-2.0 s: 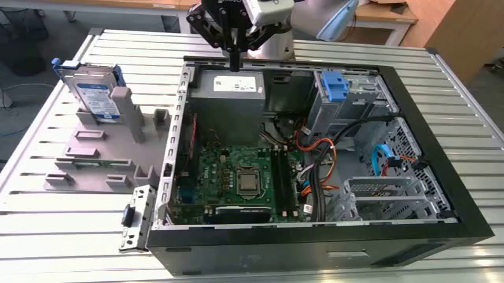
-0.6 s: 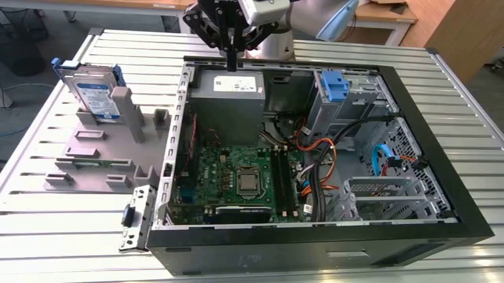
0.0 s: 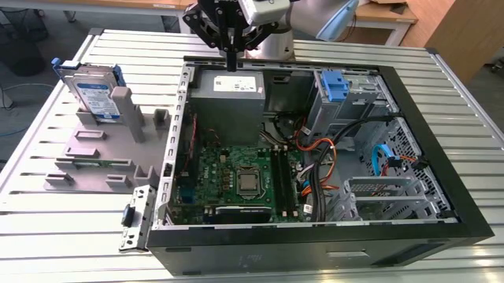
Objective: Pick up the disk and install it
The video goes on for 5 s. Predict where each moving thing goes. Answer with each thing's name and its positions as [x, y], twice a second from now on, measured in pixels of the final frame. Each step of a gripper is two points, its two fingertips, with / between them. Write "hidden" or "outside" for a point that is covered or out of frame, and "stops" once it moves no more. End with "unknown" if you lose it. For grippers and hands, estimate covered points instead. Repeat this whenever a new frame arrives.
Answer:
black robot gripper: [229, 70]/[234, 70] [226, 70]/[231, 70] [217, 70]/[222, 70] [205, 70]/[209, 70] [182, 70]/[186, 70] [173, 70]/[177, 70] [162, 70]/[167, 69] [150, 70]/[155, 69] [139, 70]/[143, 69] [127, 70]/[132, 70] [115, 71]/[120, 70]

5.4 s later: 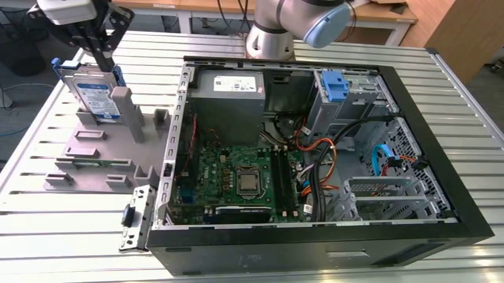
black robot gripper: [106, 71]/[110, 70] [101, 70]/[106, 69] [96, 68]/[101, 67] [92, 67]/[96, 66] [89, 66]/[94, 64] [89, 66]/[94, 64] [89, 66]/[93, 64] [88, 66]/[93, 64] stops

